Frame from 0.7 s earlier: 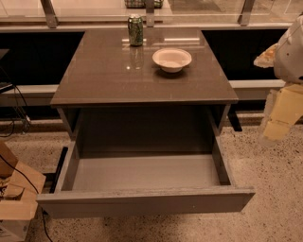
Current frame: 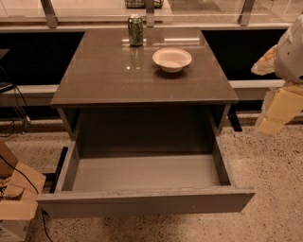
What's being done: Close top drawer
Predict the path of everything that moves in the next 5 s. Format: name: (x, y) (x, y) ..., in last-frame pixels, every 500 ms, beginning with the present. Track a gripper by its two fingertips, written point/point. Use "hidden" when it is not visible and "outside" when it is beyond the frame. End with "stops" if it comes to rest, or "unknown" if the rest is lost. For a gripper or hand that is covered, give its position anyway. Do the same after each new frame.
gray top drawer: (146, 166) (146, 166) (146, 166) (146, 166) (146, 166) (146, 166) (146, 164) (146, 160) (146, 151) (146, 144) (146, 143)
robot gripper: (252, 70)/(262, 136) (249, 109)/(257, 153) (246, 147)/(252, 170) (243, 173)/(247, 182) (231, 186)/(233, 194) (220, 199)/(220, 206) (217, 199)/(217, 206) (215, 197)/(215, 204) (213, 191)/(213, 199) (211, 186)/(211, 194) (212, 183)/(211, 190)

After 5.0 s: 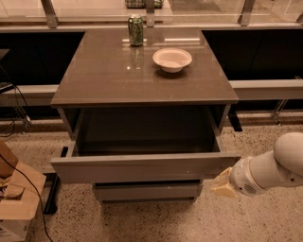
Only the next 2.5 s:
gray top drawer: (146, 143) (146, 141) (145, 138) (145, 135) (145, 131) (145, 129)
robot gripper: (212, 183)/(211, 190) (205, 172)/(205, 177) (198, 160)/(199, 164) (196, 153)/(195, 164) (194, 147)/(191, 164) (192, 142)/(188, 164)

